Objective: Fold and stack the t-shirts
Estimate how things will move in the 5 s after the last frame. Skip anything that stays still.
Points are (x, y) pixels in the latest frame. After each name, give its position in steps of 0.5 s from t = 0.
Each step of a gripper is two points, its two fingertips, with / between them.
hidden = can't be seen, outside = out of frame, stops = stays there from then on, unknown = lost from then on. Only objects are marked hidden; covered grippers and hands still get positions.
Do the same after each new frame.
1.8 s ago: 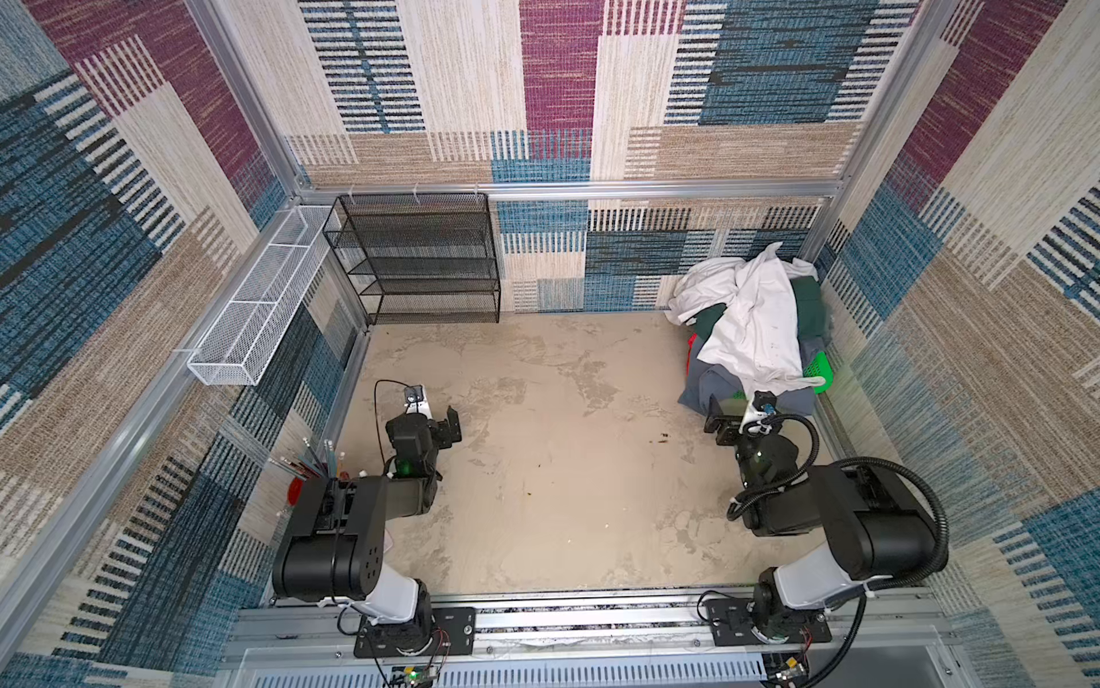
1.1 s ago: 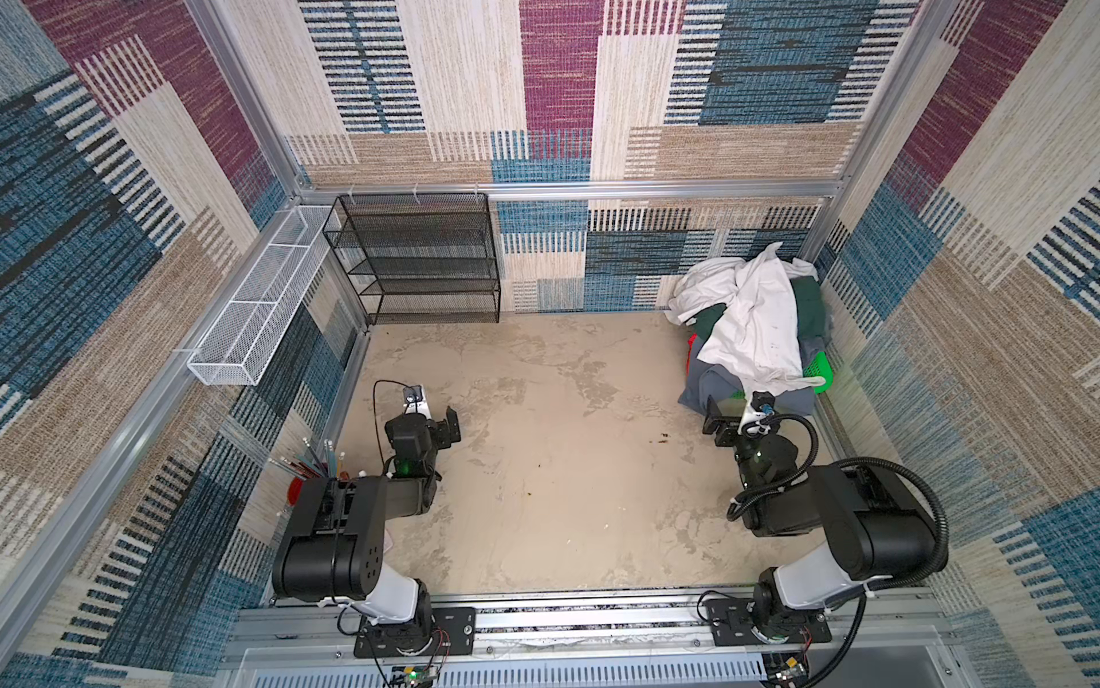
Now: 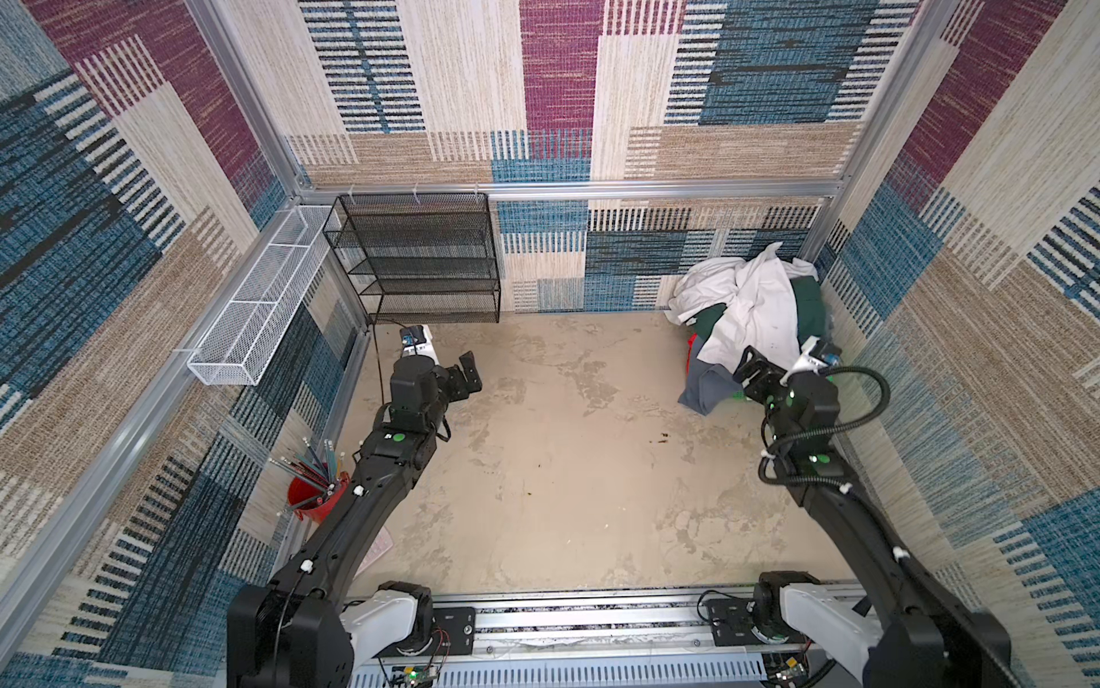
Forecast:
white t-shirt: (748, 316) (746, 320) (746, 320) (747, 321) (732, 321) (673, 323) (633, 346) (630, 367) (628, 369) (605, 355) (533, 388)
dark green t-shirt: (763, 318) (763, 318) (763, 318) (763, 318) (757, 321) (729, 342) (705, 357) (700, 355) (699, 354) (698, 352) (704, 345)
left gripper: (469, 351)/(443, 354) (522, 366)/(509, 363) (534, 384)/(519, 378) (533, 387)/(518, 383) (534, 388)/(518, 384) (530, 385)/(515, 382) (537, 384)/(521, 379) (590, 375)/(575, 367) (622, 356)/(612, 349) (584, 323)/(578, 319) (526, 326)/(521, 322)
right gripper: (748, 347)/(768, 358) (722, 327)/(736, 311) (713, 334)/(725, 320) (726, 329)/(734, 320) (720, 304)/(724, 298) (674, 270)/(678, 266) (636, 275)/(642, 271) (627, 308)/(632, 303) (627, 313)/(632, 308) (636, 317)/(653, 312) (677, 347)/(688, 331)

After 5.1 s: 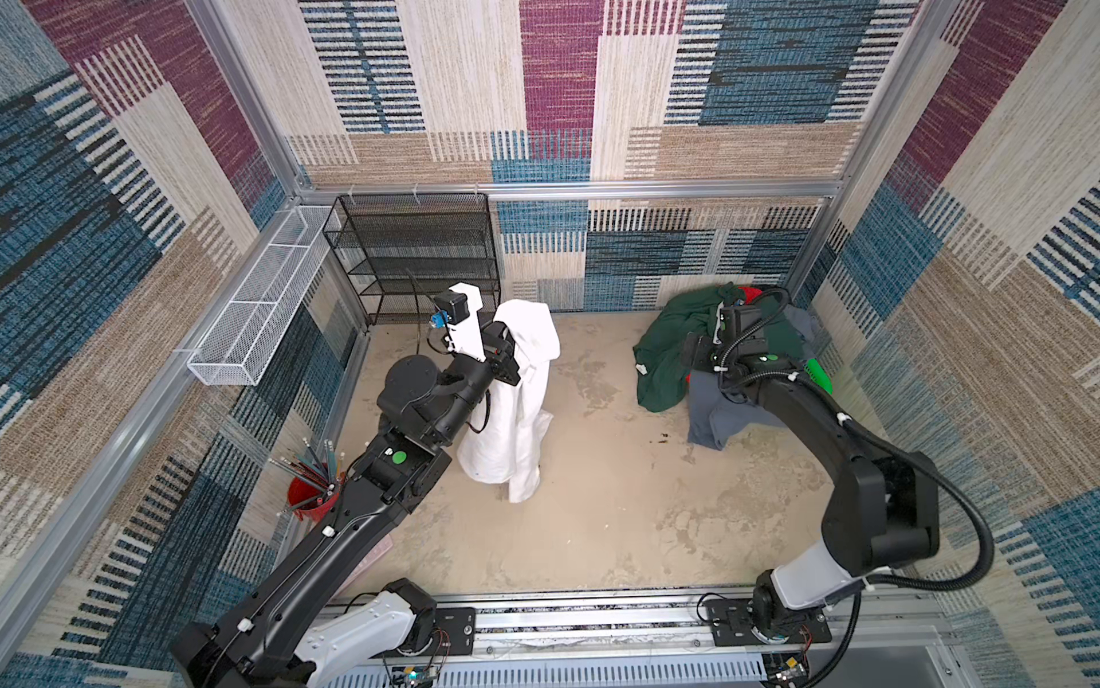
white t-shirt: (511, 402) (521, 427) (519, 430) (522, 432) (522, 430) (520, 428) (517, 423) (514, 419) (521, 397) (516, 398) (513, 406)
dark green t-shirt: (706, 342) (712, 340) (712, 338) (718, 325) (721, 331) (724, 335) (729, 337) (735, 340) stops
left gripper: (511, 330)/(505, 327) (506, 369)/(501, 365) (495, 377)/(490, 373) (503, 378)/(497, 375) (509, 376)/(503, 372) (506, 369)/(501, 366) (505, 359)/(500, 355) (507, 347)/(502, 344) (517, 328)/(512, 324) (504, 336)/(499, 332) (492, 347)/(487, 344)
right gripper: (691, 358)/(698, 337) (639, 382)/(639, 362) (641, 383)/(641, 374) (683, 318)/(687, 313) (707, 337)/(711, 329) (695, 363)/(705, 347) (668, 379)/(682, 362) (641, 391)/(658, 380) (583, 447)/(602, 432) (560, 437)/(574, 423) (555, 432)/(562, 423)

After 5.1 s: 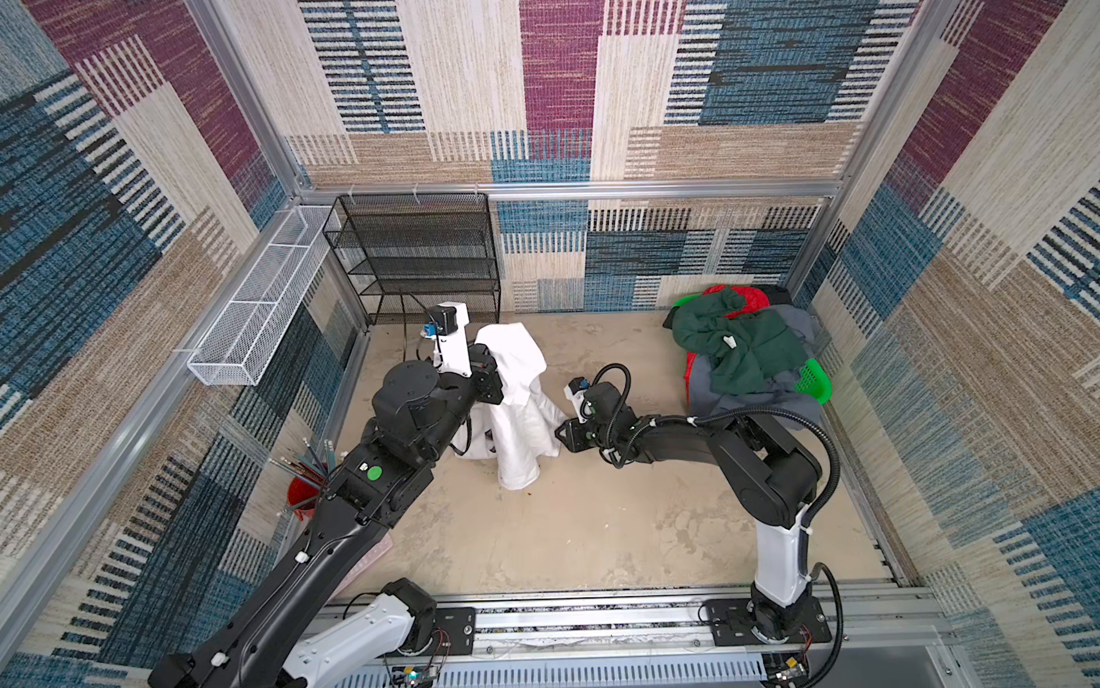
white t-shirt: (512, 408) (517, 405) (523, 398) (550, 395) (569, 400) (579, 411) (584, 423) stops
left gripper: (490, 349)/(485, 346) (487, 352)/(482, 349) (487, 351)/(481, 348) (463, 363)/(458, 359) (472, 365)/(466, 361) (504, 359)/(499, 355) (510, 359)/(495, 356) (522, 401)/(507, 398) (560, 439)/(547, 428) (577, 436)/(573, 420) (567, 429)/(565, 409)
right gripper: (555, 432)/(560, 425) (575, 400)/(578, 395) (601, 360)/(605, 355) (667, 318)/(672, 313) (672, 297)/(677, 292) (631, 290)/(636, 285) (618, 304)/(634, 297) (629, 369)/(646, 359) (631, 417)/(645, 404) (643, 429)/(650, 411) (643, 426)/(650, 408)

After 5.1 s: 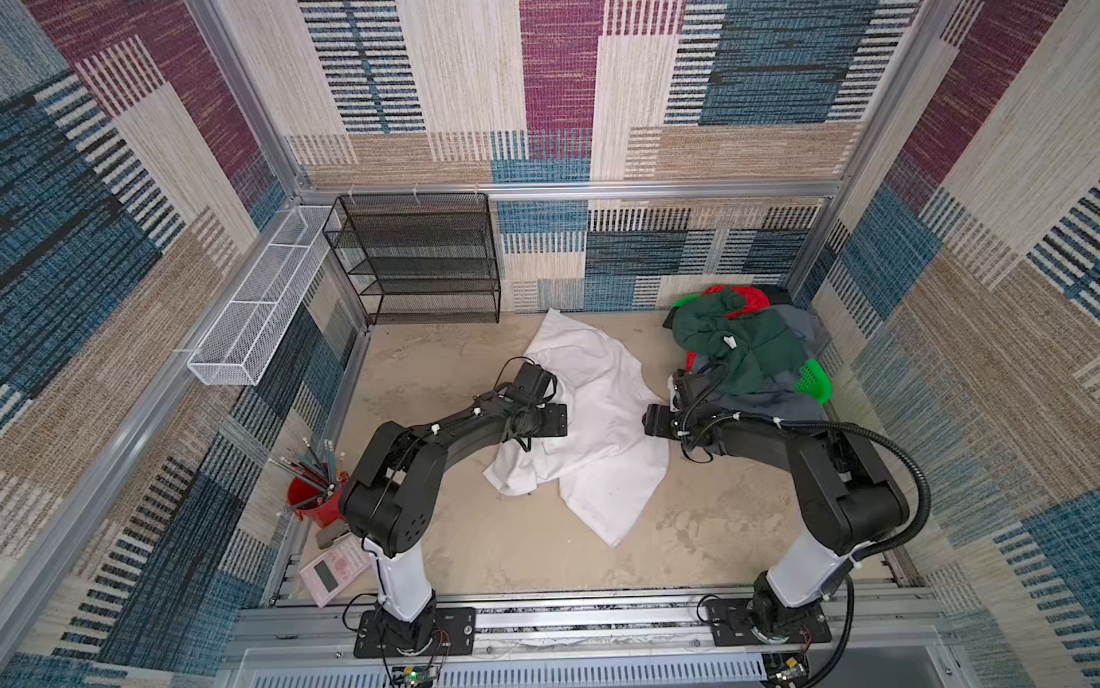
left gripper: (566, 428)/(564, 408) (535, 418)/(534, 408) (498, 413)/(496, 408) (510, 416)/(508, 405) (536, 420)/(533, 402) (576, 427)/(577, 404) (572, 427)/(574, 416) (549, 406)/(551, 401) (507, 354)/(509, 347) (510, 406)/(513, 392) (513, 458)/(518, 437)
right gripper: (643, 425)/(650, 408) (651, 422)/(655, 412) (654, 424)/(658, 417) (659, 428)/(662, 421) (664, 431)/(667, 424) (667, 439)/(670, 432) (669, 445)/(672, 439) (673, 450)/(676, 443) (679, 459)/(682, 452) (672, 448)/(680, 438) (665, 436)/(678, 423)

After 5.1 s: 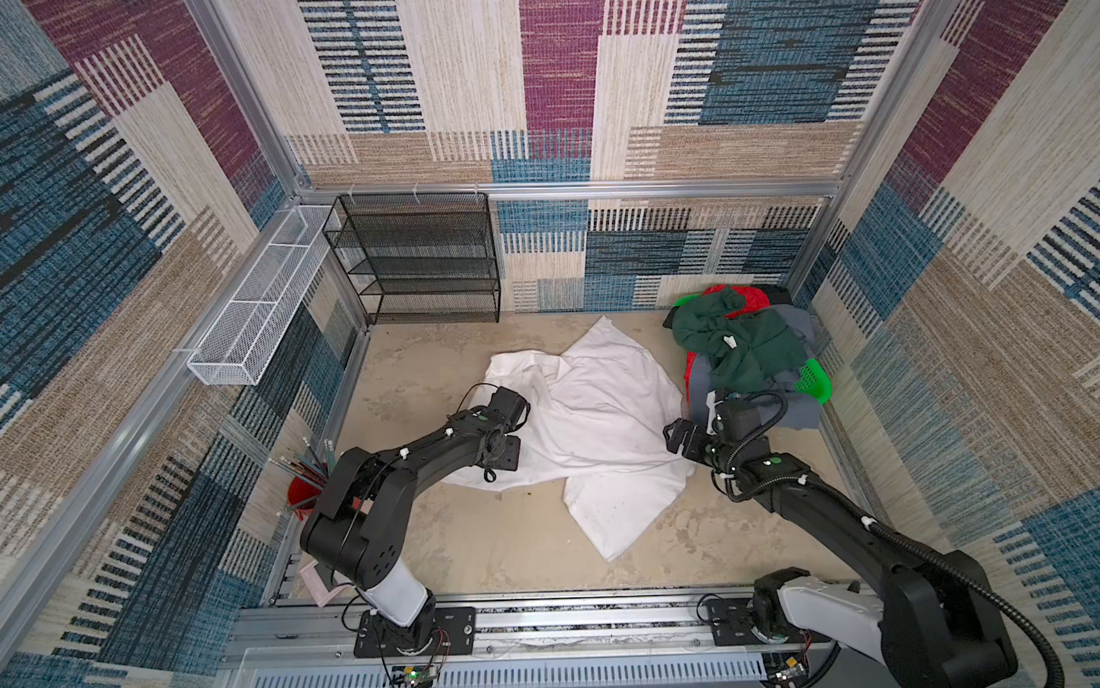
left gripper: (514, 468)/(519, 445) (509, 473)/(514, 453) (505, 476)/(510, 461) (502, 473)/(505, 467) (485, 463)/(487, 458) (447, 440)/(450, 435) (420, 423)/(423, 417) (408, 427)/(416, 416) (482, 402)/(487, 381) (507, 389)/(511, 370) (501, 376)/(504, 364)
right gripper: (663, 433)/(677, 420) (646, 435)/(658, 420) (634, 439)/(643, 422) (641, 446)/(646, 435) (647, 451)/(651, 444) (654, 458)/(658, 451) (662, 463)/(666, 456) (667, 466)/(670, 459) stops

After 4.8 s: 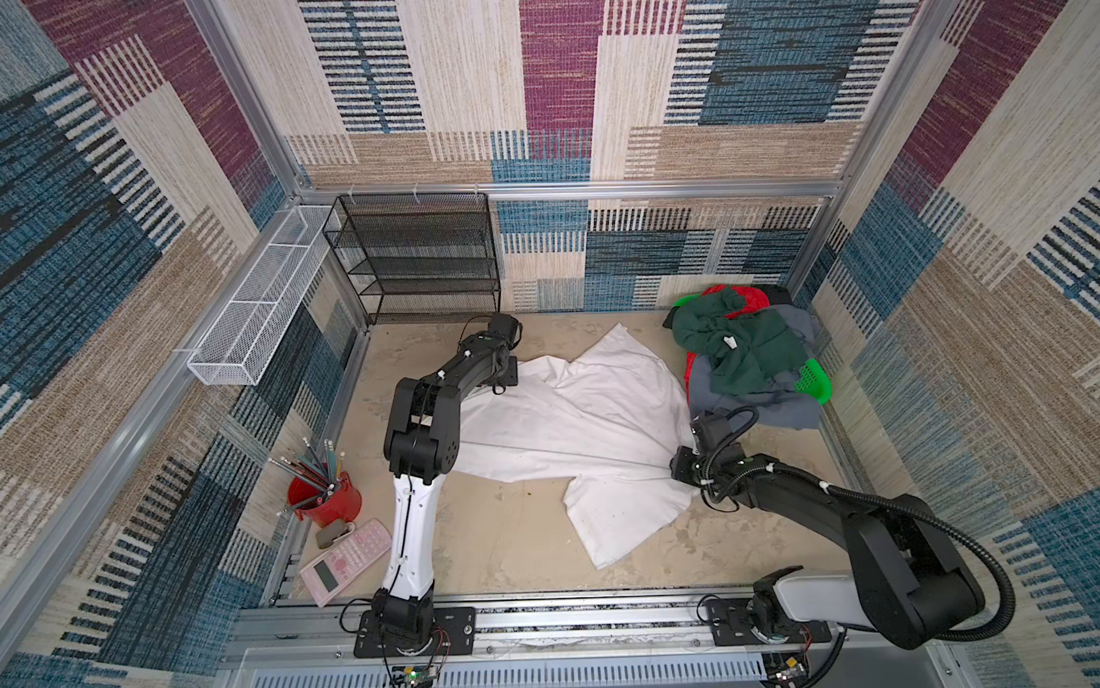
left gripper: (512, 384)/(516, 368) (481, 358)/(483, 353) (487, 372)/(490, 361) (493, 387)/(498, 370) (483, 394)/(488, 377) (465, 396)/(470, 383) (446, 396)/(451, 386) (424, 390)/(429, 383) (418, 387)/(423, 380) (438, 373)/(430, 351) (449, 365)/(438, 342)
right gripper: (670, 470)/(674, 463) (674, 471)/(677, 464) (658, 443)/(664, 430) (643, 414)/(651, 395) (637, 403)/(645, 382) (636, 401)/(643, 379) (636, 399)/(641, 379) (638, 399)/(641, 387) (641, 401)/(644, 394) (639, 396)/(648, 375) (639, 380)/(655, 363)

